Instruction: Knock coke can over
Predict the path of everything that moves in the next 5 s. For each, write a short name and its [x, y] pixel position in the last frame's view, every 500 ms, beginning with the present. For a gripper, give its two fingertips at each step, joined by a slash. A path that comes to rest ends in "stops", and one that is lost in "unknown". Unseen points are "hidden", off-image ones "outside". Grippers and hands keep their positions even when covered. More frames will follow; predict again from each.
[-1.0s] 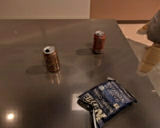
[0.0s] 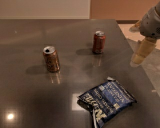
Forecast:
red coke can: [99, 42] [99, 42] [99, 42] [99, 42] [99, 42] [99, 42] [99, 42] [99, 43] [100, 41] [103, 43] [108, 46]
robot gripper: [134, 65]/[130, 30] [127, 57]/[124, 27] [120, 50]/[119, 24] [114, 48]/[114, 25] [107, 47]/[110, 26] [104, 48]/[106, 28] [100, 48]/[101, 32] [98, 46]/[100, 34] [99, 44]/[101, 33] [103, 46]/[103, 35] [107, 50]/[107, 38]

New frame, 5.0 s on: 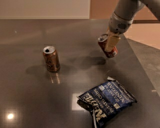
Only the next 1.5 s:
red coke can: [108, 46] [102, 50] [96, 54] [92, 57]
robot gripper: [107, 50]/[107, 38] [107, 56]/[105, 38] [108, 61]/[103, 39] [108, 65]/[102, 39]

